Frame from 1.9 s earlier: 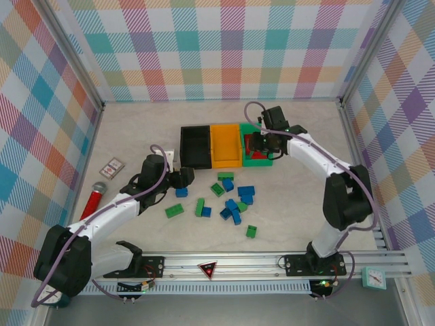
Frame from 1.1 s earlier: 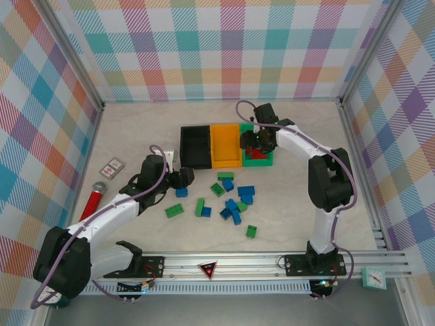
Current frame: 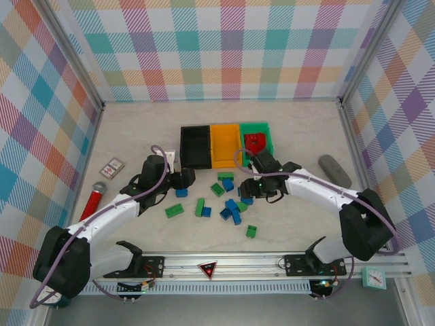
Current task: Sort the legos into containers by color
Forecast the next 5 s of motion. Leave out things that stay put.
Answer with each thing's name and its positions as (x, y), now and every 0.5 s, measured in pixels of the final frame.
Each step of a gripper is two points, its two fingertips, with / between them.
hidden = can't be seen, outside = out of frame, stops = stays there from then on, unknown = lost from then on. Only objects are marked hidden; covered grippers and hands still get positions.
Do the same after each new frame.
small blue lego brick: (247, 200) hidden hidden hidden hidden hidden hidden (228, 146) (230, 140) stops
robot's left gripper: (178, 172)/(193, 172) (178, 172)/(193, 172) (178, 172)/(193, 172) (178, 172)/(193, 173) (179, 172)/(193, 173) (179, 172)/(193, 173) (179, 172)/(194, 173) (178, 172)/(193, 173) (179, 173)/(194, 173) (170, 186)/(186, 185) (173, 193)/(187, 192)
robot's right gripper: (243, 194)/(256, 193) (242, 199)/(254, 198) (240, 197)/(252, 195) (240, 199)/(253, 198) (243, 198)/(252, 196) (236, 181)/(245, 180) (218, 148)/(228, 147) (220, 150)/(232, 148) (239, 166)/(252, 164) (254, 178)/(267, 177) (256, 182)/(269, 179)

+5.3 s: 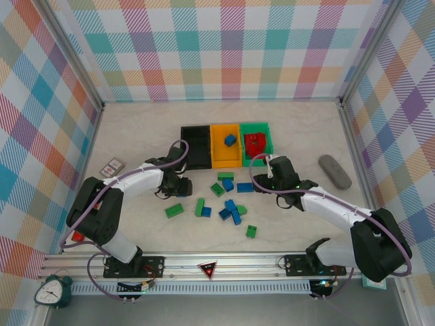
small blue lego brick: (181, 192) hidden hidden hidden (222, 143) (223, 148) (224, 153) stops
robot's left gripper: (177, 192)/(187, 192) (182, 183)/(191, 184) (197, 156)/(207, 156) (214, 140)/(224, 141) (215, 131)/(226, 134) (211, 140)/(224, 143) (203, 153)/(216, 155) (194, 165)/(207, 166) (191, 171)/(204, 172) (189, 173)/(202, 173) (188, 174)/(201, 175)
robot's right gripper: (256, 180)/(269, 178) (255, 179)/(269, 177) (255, 180)/(269, 177) (256, 179)/(269, 177) (256, 179)/(269, 177) (253, 182)/(266, 179) (247, 185)/(259, 183) (243, 187)/(257, 184) (237, 189)/(252, 185) (233, 188)/(250, 183) (233, 189)/(248, 184)

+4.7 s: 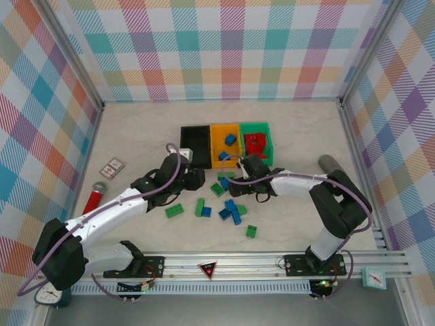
robot's left gripper: (189, 174)/(202, 174) (188, 174)/(201, 175) (186, 178)/(199, 179) (188, 189)/(201, 189) (186, 190)/(198, 191) (184, 192)/(197, 193) (188, 194)/(201, 194) (192, 192)/(205, 192) stops
robot's right gripper: (232, 189)/(249, 184) (234, 188)/(247, 184) (236, 185)/(248, 181) (222, 152)/(236, 149) (214, 135)/(229, 132) (218, 146)/(234, 142) (227, 167)/(242, 163) (227, 187)/(239, 183) (222, 186)/(234, 182) stops

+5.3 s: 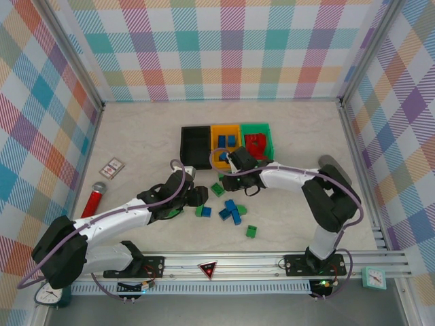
robot's left gripper: (192, 192)/(205, 192) (193, 193)/(206, 193) (198, 197)/(211, 198) (204, 204)/(217, 208) (197, 203)/(210, 207) (196, 202)/(211, 206) (199, 209)/(212, 213) (201, 208)/(215, 212) (197, 209)/(214, 213) (201, 212)/(212, 215) (210, 201)/(217, 203)
robot's right gripper: (226, 185)/(232, 183) (231, 169)/(237, 168) (228, 147)/(237, 145) (233, 159)/(243, 156) (246, 186)/(257, 184) (247, 188)/(258, 186) (250, 193)/(260, 191) stops

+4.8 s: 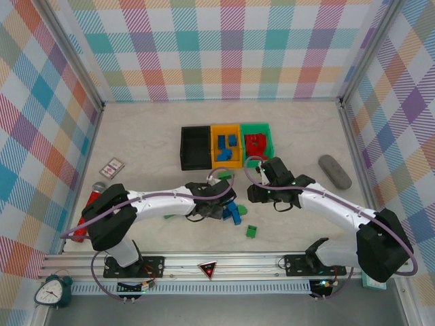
long blue lego brick: (236, 217) (236, 217) (236, 217) (236, 217) (236, 217) hidden hidden (232, 147) stops
robot's left gripper: (208, 206)/(216, 208) (218, 170)/(226, 171) (221, 145)/(235, 146) (206, 157)/(223, 159) (195, 175)/(211, 175) (194, 175)/(210, 175) (194, 182)/(210, 182) (204, 198)/(220, 200) (205, 204)/(221, 207) (215, 210)/(229, 216) (217, 210)/(230, 219)
robot's right gripper: (250, 195)/(261, 193) (251, 196)/(262, 195) (253, 200)/(264, 199) (235, 208)/(246, 206) (232, 222)/(243, 220) (234, 218)/(241, 216) (227, 172)/(233, 172) (225, 144)/(236, 143) (231, 155)/(243, 155) (242, 170)/(253, 170) (246, 171)/(258, 171)

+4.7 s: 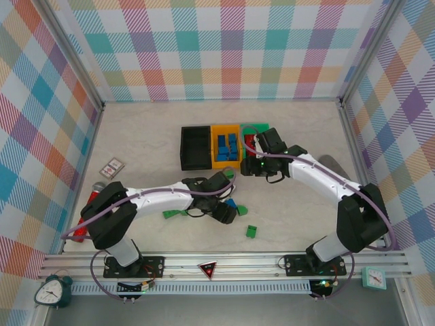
small blue lego brick: (231, 205) (231, 205) (231, 205) (231, 205) (230, 207) (229, 209) (229, 211) hidden hidden (223, 142) (223, 144)
robot's left gripper: (217, 209)/(230, 217) (217, 211)/(229, 220) (223, 213)/(229, 217) (222, 166)/(229, 169) (221, 139)/(233, 141) (195, 150)/(211, 153) (175, 178)/(192, 180) (172, 186)/(189, 187) (176, 201)/(190, 202) (179, 206)/(192, 207) (183, 207)/(192, 208)
robot's right gripper: (243, 170)/(255, 170) (251, 173)/(263, 173) (253, 174)/(265, 175) (254, 181)/(266, 182) (238, 198)/(249, 196) (221, 201)/(234, 197) (221, 210)/(230, 205) (219, 196)/(225, 193) (222, 135)/(228, 135) (219, 135)/(231, 134) (227, 146)/(240, 144)

